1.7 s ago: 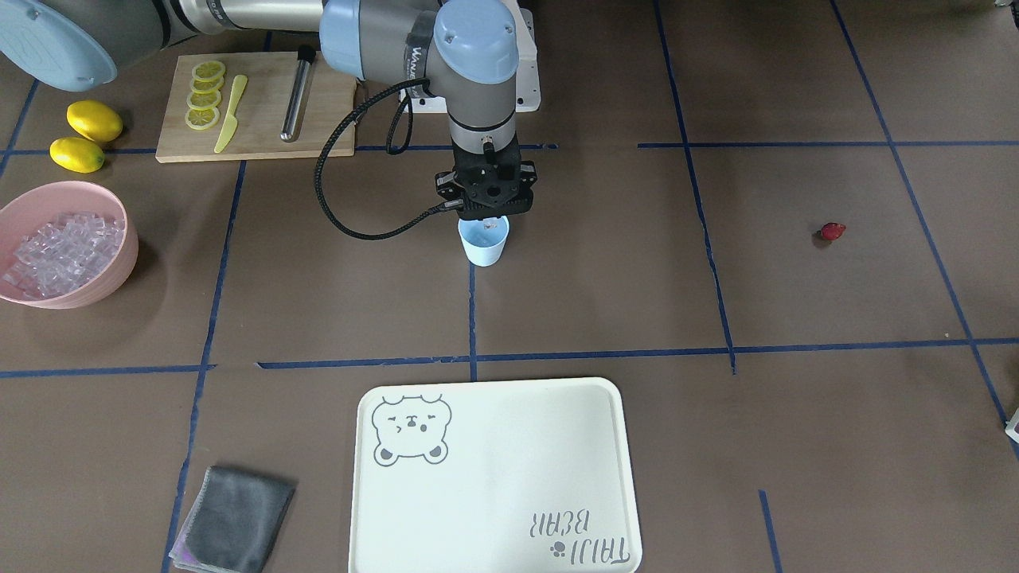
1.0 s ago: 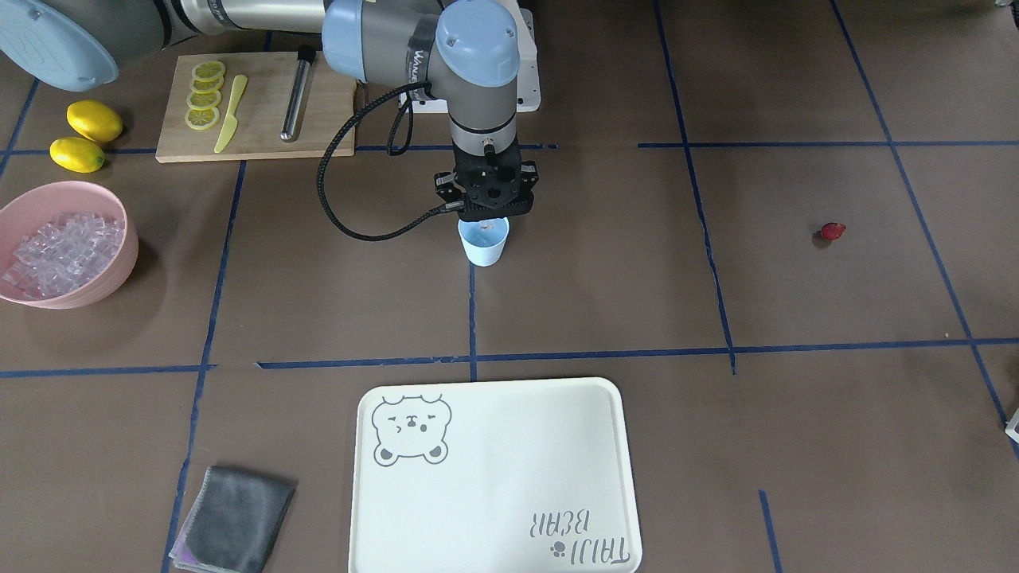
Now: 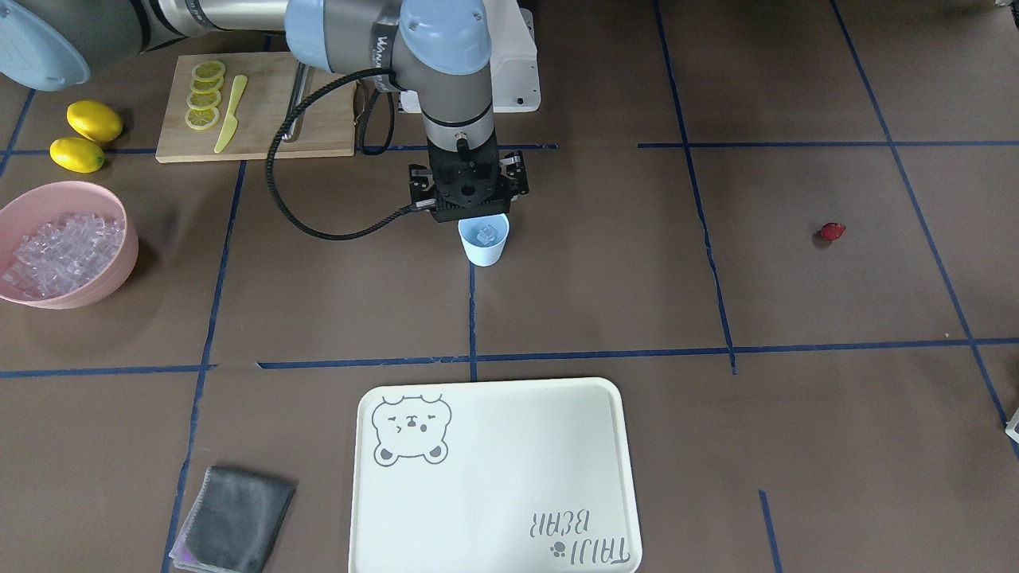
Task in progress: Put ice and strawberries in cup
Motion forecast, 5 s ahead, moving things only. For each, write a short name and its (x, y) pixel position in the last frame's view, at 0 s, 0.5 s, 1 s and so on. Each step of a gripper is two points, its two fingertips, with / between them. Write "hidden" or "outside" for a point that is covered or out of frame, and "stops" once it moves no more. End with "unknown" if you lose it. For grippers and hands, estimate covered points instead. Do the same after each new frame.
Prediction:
red strawberry: (831, 231) (831, 231) (831, 231) (831, 231) (831, 231) (831, 231) (831, 231) (831, 231) (831, 224) (825, 212) (787, 198)
robot's left gripper: outside (1011, 201)/(958, 205) (918, 206)/(871, 214) (872, 214)/(827, 224) (864, 223)/(820, 233) (861, 228)/(819, 237) (855, 231)/(822, 238) (848, 233)/(826, 238) (840, 231)/(827, 234) (844, 215)/(831, 219) (806, 203)/(792, 208)
robot's right gripper: (504, 208)/(443, 216) (443, 219)/(377, 229) (342, 243)/(271, 257) (236, 262)/(158, 282) (137, 270)/(54, 295) (85, 273)/outside (74, 274)/outside (69, 274)/outside (63, 272)/outside (39, 265)/outside outside

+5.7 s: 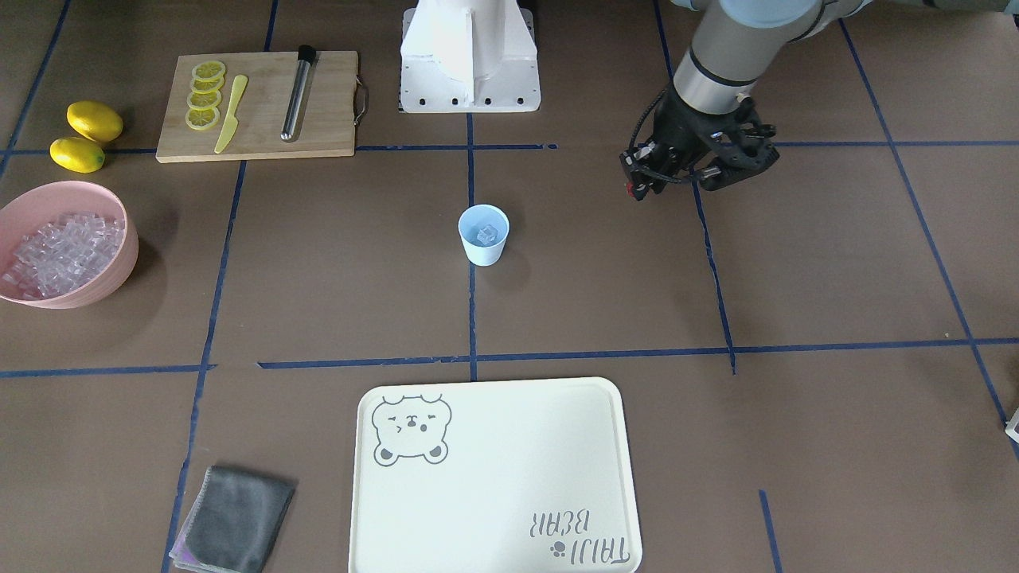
red strawberry: (635, 188) (581, 207) (539, 211) (505, 214) (493, 215) (486, 221) (490, 234) stops
robot's left gripper: (655, 191)/(640, 197) (586, 211)/(570, 216) (543, 214)/(527, 219) (514, 213)/(498, 218) (495, 216)/(480, 221) (493, 218)/(477, 223) (500, 215)/(470, 223) (512, 207)/(457, 222) (536, 221)/(478, 235) (635, 215)/(570, 227) (764, 218)/(694, 223)

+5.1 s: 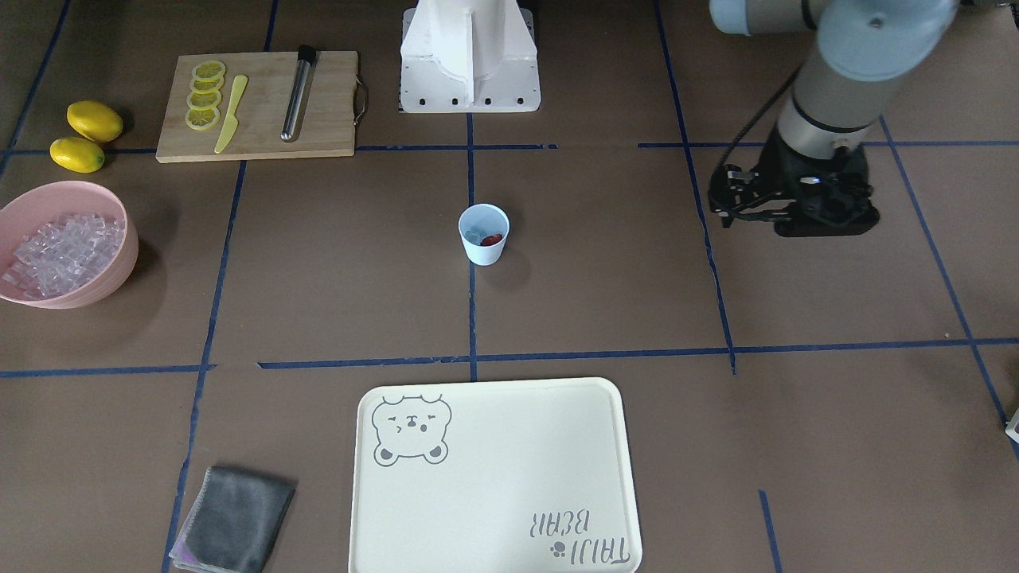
robot's left gripper: (795, 220)/(724, 222) (986, 214)/(911, 209) outside outside outside outside outside outside outside stops

